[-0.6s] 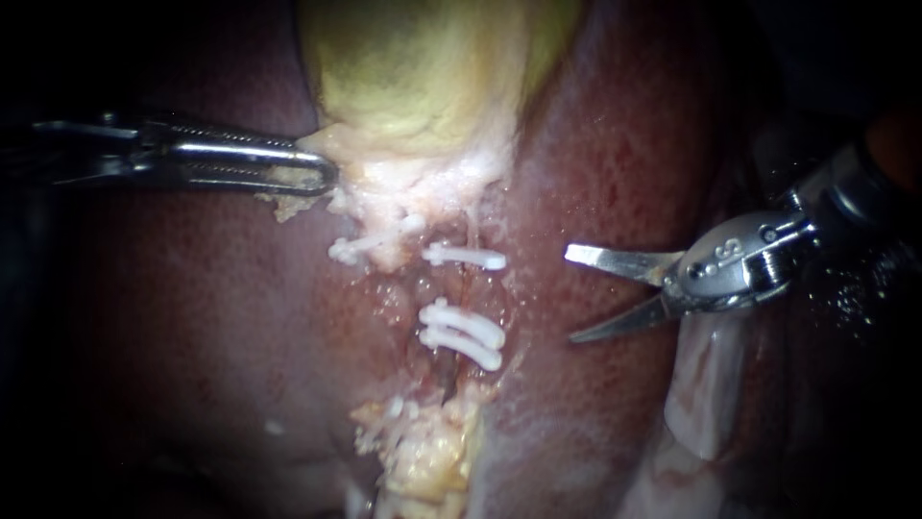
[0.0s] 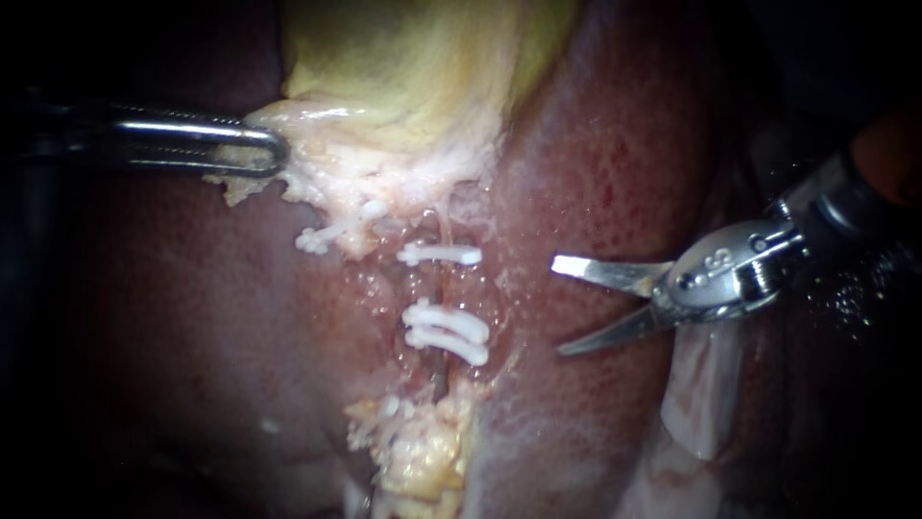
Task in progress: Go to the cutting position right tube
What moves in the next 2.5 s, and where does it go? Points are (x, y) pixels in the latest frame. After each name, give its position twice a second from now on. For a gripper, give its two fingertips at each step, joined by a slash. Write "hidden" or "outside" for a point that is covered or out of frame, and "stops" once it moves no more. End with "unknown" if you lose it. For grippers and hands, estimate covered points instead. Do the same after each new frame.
thin tube with white clips: (442, 303) (443, 304) (444, 305) (445, 306) (435, 309) (429, 318)
right gripper: (553, 264)/(558, 352) (512, 268)/(510, 347) (471, 272)/(463, 343) (429, 275)/(416, 339) (365, 277)/(371, 347) (335, 294)/(345, 368)

